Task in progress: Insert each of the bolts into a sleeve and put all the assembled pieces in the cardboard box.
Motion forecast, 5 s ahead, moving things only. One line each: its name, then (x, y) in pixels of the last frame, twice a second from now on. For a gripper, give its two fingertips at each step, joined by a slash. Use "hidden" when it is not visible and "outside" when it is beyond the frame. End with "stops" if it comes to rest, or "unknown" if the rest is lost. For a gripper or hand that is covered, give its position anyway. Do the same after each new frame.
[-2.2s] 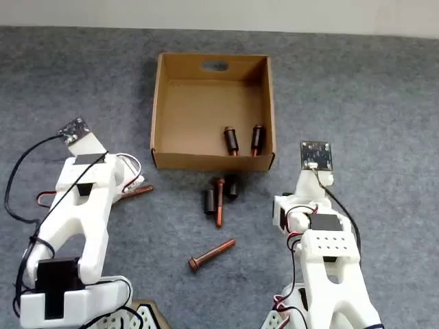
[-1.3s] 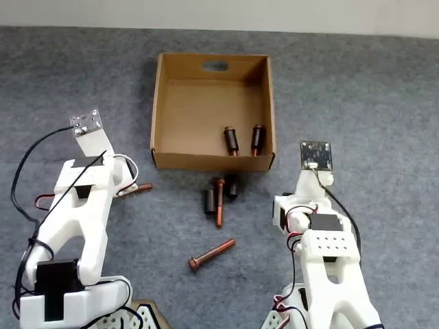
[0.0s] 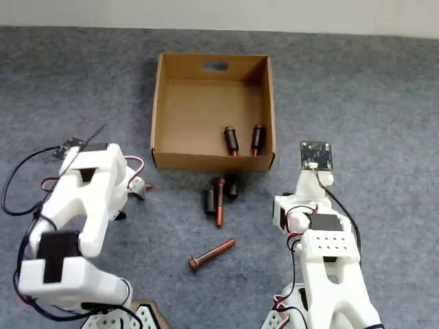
copper bolt: (129, 191) (118, 169) (118, 169) (116, 170) (116, 184) (126, 200) (145, 213) (169, 225) (176, 223) (180, 221) hidden
left gripper: (117, 210)/(134, 195) (106, 179)/(113, 166) (107, 178)/(112, 166) (108, 176)/(112, 165) (111, 185)/(118, 179) (122, 197)/(131, 197) (142, 207)/(151, 211) (168, 216)/(177, 221) (175, 214)/(185, 219) (173, 200)/(182, 204) (158, 170)/(169, 172)
right gripper: (284, 199)/(298, 199) (284, 199)/(298, 199) (284, 199)/(298, 199) (284, 199)/(298, 199) (284, 199)/(298, 199) (284, 199)/(298, 199) (284, 199)/(298, 199) (284, 199)/(298, 199) (284, 199)/(298, 199) (280, 197)/(294, 196) (269, 192)/(283, 191)

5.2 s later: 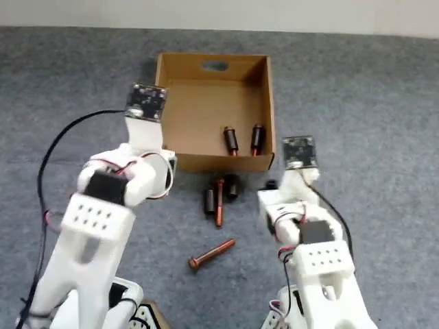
copper bolt: hidden (152, 117) (197, 111) (231, 121) (244, 126) (250, 133) (252, 133) (251, 136) (244, 145) (239, 150) (240, 154)
black sleeve: (272, 188) (240, 164) (243, 161) (244, 163) hidden hidden hidden hidden hidden hidden (241, 163)
left gripper: (152, 158)/(163, 160) (144, 112)/(158, 113) (188, 106)/(206, 108) (223, 116)/(241, 118) (237, 120)/(255, 123) (243, 125)/(261, 131) (246, 125)/(262, 130) (245, 128)/(261, 134) (237, 137)/(254, 143) (226, 143)/(246, 149) (206, 148)/(229, 153)
right gripper: (264, 190)/(279, 188) (230, 165)/(249, 162) (232, 162)/(251, 158) (234, 164)/(253, 159) (235, 163)/(255, 158) (236, 163)/(255, 158) (236, 163)/(255, 158) (235, 163)/(255, 158) (233, 162)/(252, 157) stops

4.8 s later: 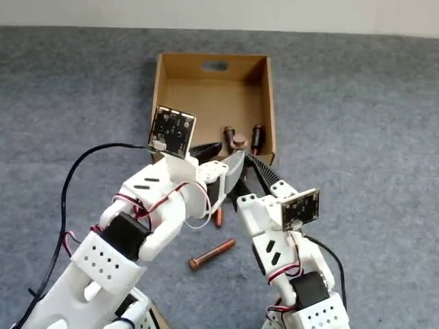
copper bolt: (239, 151) (241, 158) (251, 157) (261, 156) (247, 134) (228, 107) (217, 112) (208, 124) hidden hidden hidden
black sleeve: (241, 162) (241, 163) (251, 163) (261, 162) (247, 137) (228, 106) hidden hidden hidden hidden hidden
left gripper: (222, 146)/(244, 151) (183, 150)/(207, 156) (162, 161)/(178, 164) (140, 173)/(148, 172) (136, 175)/(142, 174) stops
right gripper: (231, 160)/(249, 156) (232, 161)/(251, 156) (241, 160)/(262, 155) (249, 158)/(273, 154) (237, 135)/(258, 131) (220, 107)/(237, 104) (209, 111)/(225, 108) (201, 124)/(215, 121) (207, 135)/(221, 133) (231, 138)/(245, 136) (233, 136)/(248, 134)

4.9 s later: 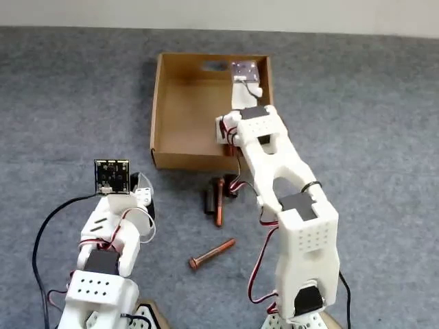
left gripper: (134, 173)/(141, 173) (135, 173)/(141, 173) (135, 173)/(141, 173) (131, 174)/(137, 173) (110, 176)/(117, 176) (93, 178)/(100, 178) (94, 178)/(101, 177) stops
right gripper: (235, 137)/(250, 136) (226, 131)/(242, 129) (217, 125)/(234, 122) (210, 129)/(227, 124) (204, 171)/(222, 164) (201, 205)/(218, 197) (207, 202)/(220, 196) (229, 191)/(242, 186) (265, 203)/(279, 198) (279, 217)/(292, 212) (275, 220)/(288, 214)

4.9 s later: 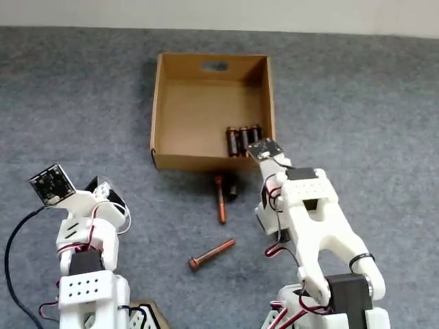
black sleeve: hidden hidden (285, 190) (286, 193) (297, 190) (314, 190) (318, 191) stops
copper bolt: (221, 199) (221, 199) (221, 199) (221, 199) (221, 199) (221, 199) (221, 199) (221, 199) (220, 199) (192, 200) (149, 203)
left gripper: (97, 177)/(104, 177) (97, 177)/(104, 177) (100, 178)/(108, 177) (104, 156)/(113, 153) (159, 175)/(172, 179) (194, 183)/(212, 185) (208, 186)/(226, 188) (213, 188)/(226, 188) (214, 189)/(224, 189) (187, 193)/(197, 192) (143, 197)/(153, 196)
right gripper: (274, 219)/(287, 213) (276, 225)/(289, 219) (279, 191)/(294, 190) (278, 195)/(294, 195) (288, 191)/(305, 194) (304, 189)/(322, 195) (307, 189)/(326, 196) stops

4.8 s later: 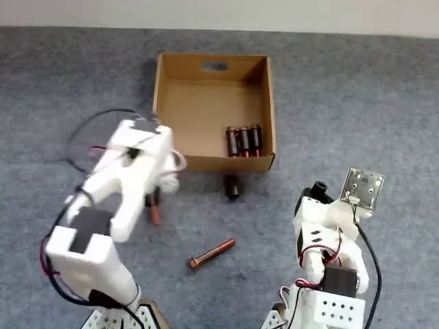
black sleeve: (318, 191) (318, 191) (318, 191) (318, 191) (306, 183) (276, 165) (255, 152) hidden hidden hidden hidden
copper bolt: (153, 202) (143, 206) (137, 202) (135, 200) (148, 188) (186, 158) (228, 120) (240, 120) (244, 129) (249, 139) (237, 149)
left gripper: (147, 196)/(157, 195) (136, 199)/(147, 197) (131, 189)/(141, 188) (128, 188)/(138, 187) (142, 175)/(153, 174) (181, 143)/(193, 144) (221, 114)/(237, 115) (232, 115)/(249, 118) (237, 125)/(254, 129) (241, 134)/(258, 139) (230, 144)/(246, 149)
right gripper: (307, 189)/(326, 196) (307, 189)/(326, 196) (307, 189)/(326, 196) (307, 189)/(326, 196) (295, 183)/(314, 187) (265, 166)/(284, 165) (244, 155)/(263, 152) (240, 155)/(259, 151) (240, 156)/(259, 153) (240, 158)/(259, 154) (229, 164)/(248, 159)

